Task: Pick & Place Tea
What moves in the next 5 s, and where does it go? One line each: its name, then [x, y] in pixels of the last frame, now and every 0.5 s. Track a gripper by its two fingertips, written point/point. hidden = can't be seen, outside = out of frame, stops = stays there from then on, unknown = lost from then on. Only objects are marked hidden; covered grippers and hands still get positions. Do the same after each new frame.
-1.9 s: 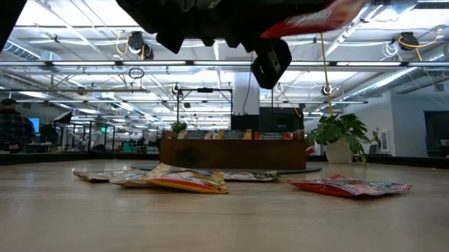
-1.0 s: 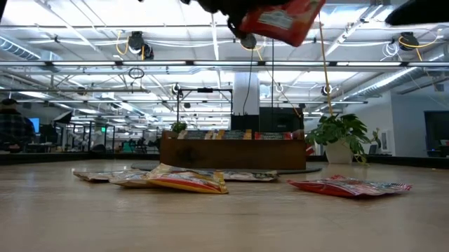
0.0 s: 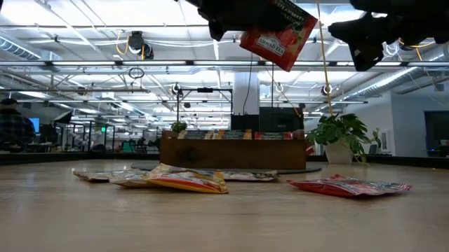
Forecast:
red strawberry tea packet: [279, 31] [277, 32] [276, 40] [277, 43] [280, 43] [279, 49] [283, 61] [280, 92] [272, 93] [272, 104] [271, 129]
left gripper: [289, 21]/[285, 17] [288, 22]/[283, 19] [288, 30]/[283, 27] [286, 31]/[281, 32] [282, 27]/[278, 35] outside [76, 6]/[70, 1] [135, 36]/[132, 41] [130, 39]/[127, 43] [142, 49]/[139, 54] [142, 50]/[139, 55]
right gripper: [329, 29]/[351, 1] [307, 36]/[315, 8] [296, 38]/[300, 27] [292, 39]/[294, 35] [291, 40]/[293, 36] [293, 43]/[294, 40] [291, 53]/[293, 51] [283, 83]/[285, 81] [277, 86]/[278, 85] [276, 97]/[278, 95] [274, 119]/[275, 119]

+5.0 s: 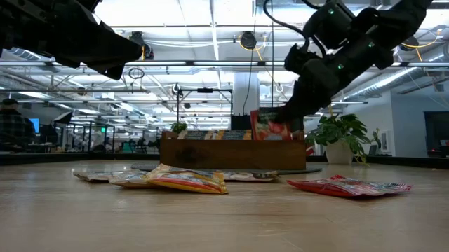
red strawberry tea packet: [271, 129] [272, 141] [274, 141] [273, 145] [273, 148] [273, 148] [273, 148] [273, 148] hidden hidden hidden
yellow tea packet: [187, 180] [187, 180] [187, 180] [187, 180] [187, 180] [187, 180] [187, 180] [210, 181] [212, 181] [224, 180] [232, 180]
beige tea packet: [151, 180] [151, 180] [151, 180] [151, 180] [151, 180] [151, 180] [151, 180] [151, 180] [151, 180] [163, 179] [172, 179]
left gripper: [142, 50]/[139, 55] [142, 50]/[139, 55] [142, 50]/[139, 55] [132, 58]/[129, 63] [139, 49]/[136, 56] [146, 66]/[156, 65] [173, 146]/[167, 145] [176, 181]/[170, 179] [190, 125]/[186, 122] [201, 161]/[196, 159] [210, 176]/[205, 174]
right gripper: [274, 119]/[275, 119] [276, 131]/[278, 132] [272, 123]/[276, 128] [272, 88]/[275, 91] [267, 76]/[269, 79] [243, 106]/[245, 108] [220, 137]/[224, 140] [222, 141]/[226, 144] [224, 169]/[228, 172] [226, 169]/[231, 172] [239, 169]/[244, 172]

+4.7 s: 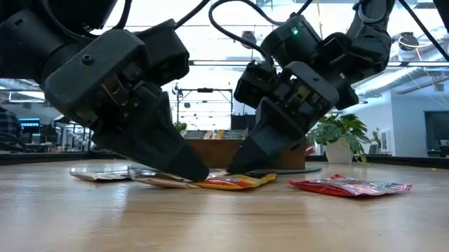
yellow tea packet: [229, 180] [235, 180] [241, 179] [247, 179] [247, 179] [249, 180] [252, 180] [245, 181] [245, 181] [247, 180] [250, 178]
beige tea packet: [168, 179] [175, 179] [181, 179] [188, 179] [189, 179] [190, 179] [192, 181] [173, 183] [170, 183] [171, 183] [165, 185]
left gripper: [206, 176]/[201, 174] [213, 176]/[208, 175] [220, 176]/[215, 175] [227, 176]/[222, 175] [228, 176]/[224, 175] [230, 177]/[225, 176] [231, 179]/[226, 177] [214, 160]/[209, 157] [219, 165]/[215, 163] [232, 178]/[227, 176] [232, 178]/[227, 176]
right gripper: [227, 169]/[232, 172] [247, 170]/[252, 173] [267, 171]/[273, 174] [286, 172]/[293, 176] [281, 170]/[290, 173] [280, 173]/[286, 176] [283, 172]/[288, 175] [273, 144]/[278, 147] [285, 152]/[290, 155] [303, 172]/[309, 174] [300, 171]/[286, 170]

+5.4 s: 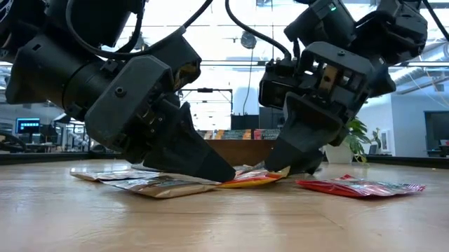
yellow tea packet: [252, 176] [269, 172] [236, 94] [232, 114] [233, 133] [232, 145] [232, 146] [232, 146] hidden hidden hidden
beige vanilla tea packet: [112, 174] [112, 174] [112, 174] [112, 174] [112, 174] [112, 174] [112, 174] [112, 174] [127, 171] [141, 168] [156, 165]
red tea packet: [359, 187] [370, 188] [379, 188] stops
left gripper: [232, 177]/[227, 176] [228, 182]/[223, 179] [203, 100]/[200, 97] [147, 97]/[144, 93] [135, 98]/[132, 94] [135, 102]/[132, 98] [93, 137]/[90, 134] [90, 154]/[86, 152] [108, 161]/[105, 159] [127, 168]/[123, 166] [145, 175]/[141, 173]
right gripper: [298, 170]/[267, 167] [280, 173]/[283, 176] [251, 90]/[253, 93] [239, 108]/[241, 110] [235, 121]/[238, 124] [230, 123]/[234, 129] [212, 80]/[215, 83] [168, 133]/[173, 144] [171, 143]/[174, 150] [174, 154]/[176, 155] [177, 164]/[177, 160]

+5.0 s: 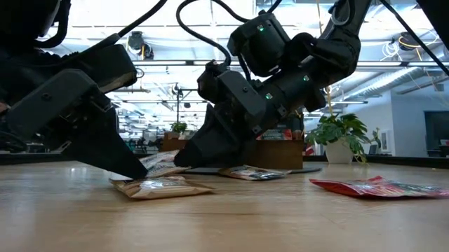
beige vanilla tea packet: [156, 165] [176, 128] [205, 108] [224, 115] [223, 115] [219, 109] [217, 111] [206, 99] [195, 98] [187, 118] [188, 141]
left gripper: [145, 175]/[141, 173] [127, 80]/[123, 82] [138, 39]/[133, 43] [172, 78]/[167, 84] [185, 88]/[183, 99] [194, 80]/[194, 96] [205, 93]/[202, 99] [198, 88]/[195, 90] [189, 90]/[186, 90] [183, 110]/[180, 109] [184, 136]/[181, 134]
right gripper: [177, 164]/[177, 160] [200, 129]/[202, 129] [227, 112]/[229, 114] [242, 121]/[244, 124] [240, 121]/[242, 124] [234, 115]/[236, 118] [231, 116]/[233, 119] [234, 122]/[236, 127] [241, 127]/[244, 134] [250, 127]/[258, 135] [255, 133]/[260, 141]

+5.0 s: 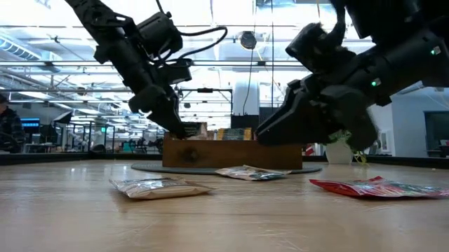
left gripper: [184, 136]/[181, 134] [185, 112]/[182, 111] [177, 121]/[174, 120] [173, 142]/[170, 140] [180, 127]/[177, 127] [188, 113]/[185, 113] [191, 126]/[188, 125] [199, 122]/[195, 121] [238, 122]/[234, 121] [319, 147]/[314, 146] [343, 173]/[338, 172]
right gripper: [255, 133]/[260, 141] [263, 137]/[267, 143] [273, 157]/[277, 161] [275, 163]/[280, 167] [275, 157]/[279, 161] [276, 144]/[280, 148] [278, 129]/[281, 133] [279, 120]/[282, 124] [304, 120]/[309, 123] [368, 124]/[374, 129] [405, 143]/[412, 148]

